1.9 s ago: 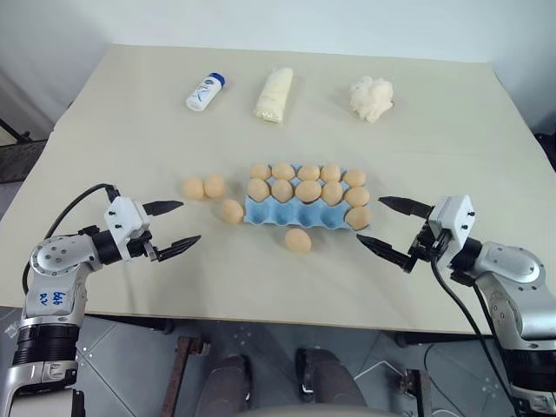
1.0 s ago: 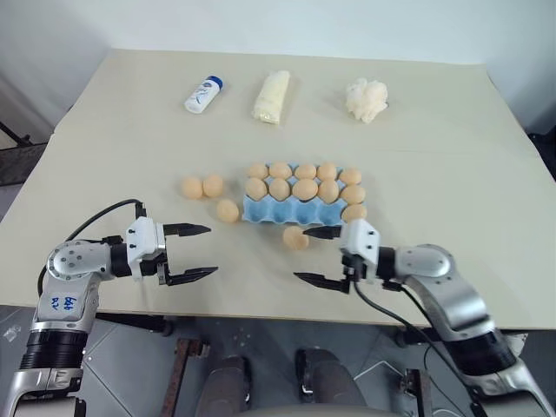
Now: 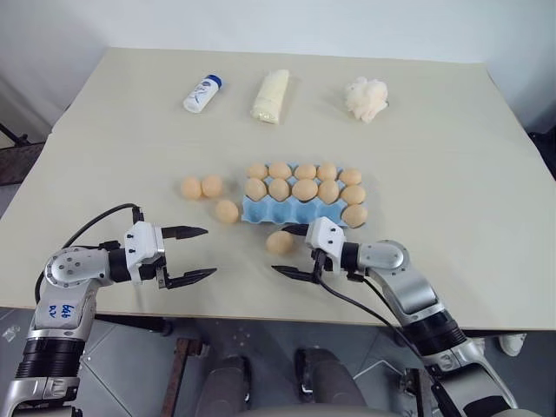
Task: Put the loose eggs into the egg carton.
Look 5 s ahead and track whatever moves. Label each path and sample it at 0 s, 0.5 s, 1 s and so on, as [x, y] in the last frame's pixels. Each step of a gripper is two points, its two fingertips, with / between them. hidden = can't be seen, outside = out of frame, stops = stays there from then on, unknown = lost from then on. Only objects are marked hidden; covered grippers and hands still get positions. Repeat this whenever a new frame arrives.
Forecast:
brown egg: [280, 242] [290, 233] [324, 207] [325, 212] [325, 212] [329, 213] [330, 213] [330, 213] [334, 213] stops
brown egg: [228, 211] [225, 212] [224, 212] [224, 212] [224, 212] [228, 211] [226, 217] [222, 227] [282, 213] [311, 212] [311, 212]
left gripper: [208, 231]/[217, 269] [208, 229]/[218, 267] [209, 228]/[220, 264] [209, 224]/[222, 259] [165, 221]/[185, 254] [205, 205]/[224, 237] [224, 207]/[238, 234] [231, 217]/[239, 235] [293, 202]/[300, 222] [321, 193]/[329, 221] [288, 187]/[299, 224]
right gripper: [281, 229]/[271, 267] [287, 221]/[278, 248] [321, 195]/[309, 215] [324, 182]/[307, 218] [347, 224]/[334, 264] [348, 224]/[334, 265] [349, 225]/[334, 265] [350, 226]/[334, 266] [372, 234]/[352, 271] [388, 238]/[363, 274] [388, 230]/[363, 267]

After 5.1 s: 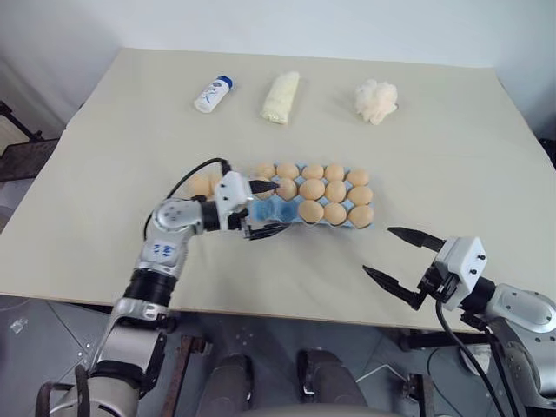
brown egg: [201, 186] [197, 187] [197, 187] [195, 187] [192, 183] [189, 178] [201, 180] [268, 192] [289, 202] [286, 207] [285, 209]
brown egg: [222, 184] [218, 185] [218, 185] [215, 185] [215, 185] [222, 186] [234, 188] [240, 190] [238, 188] stops
left gripper: [281, 185]/[292, 224] [187, 199]/[209, 229] [161, 186]/[191, 208] [180, 154]/[210, 169] [172, 163]/[203, 173] [184, 165]/[213, 174] [205, 167]/[219, 175] [281, 179]/[286, 199] [290, 188]/[297, 209] [233, 184]/[247, 210] [183, 186]/[205, 214]
right gripper: [387, 228]/[362, 265] [369, 221]/[347, 257] [364, 216]/[345, 253] [361, 221]/[341, 257] [361, 222]/[339, 259] [359, 217]/[337, 254] [366, 219]/[343, 255] [393, 226]/[366, 259] [404, 228]/[373, 259] [392, 216]/[363, 249] [380, 207]/[353, 241]

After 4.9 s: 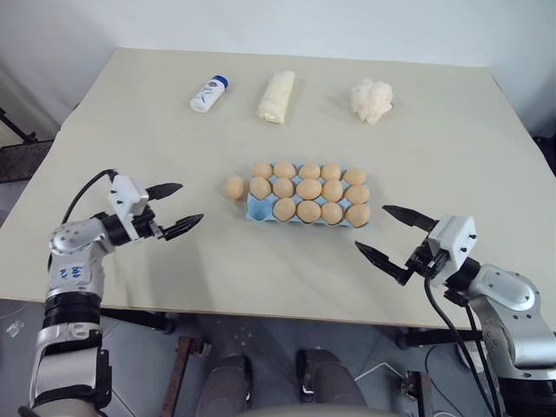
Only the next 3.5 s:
brown egg: [234, 188] [236, 187] [236, 187] [228, 184] [264, 189] [260, 194] [259, 198] [261, 201]
left gripper: [183, 185]/[204, 215] [183, 188]/[207, 214] [233, 173]/[251, 195] [225, 174]/[243, 188] [262, 178]/[279, 197] [259, 183]/[275, 202] [234, 189]/[250, 211] [196, 197]/[214, 224]
right gripper: [381, 207]/[354, 241] [374, 206]/[349, 241] [370, 205]/[346, 240] [371, 206]/[344, 242] [370, 207]/[343, 242] [371, 213]/[345, 247] [370, 210]/[344, 244] [369, 203]/[343, 238]

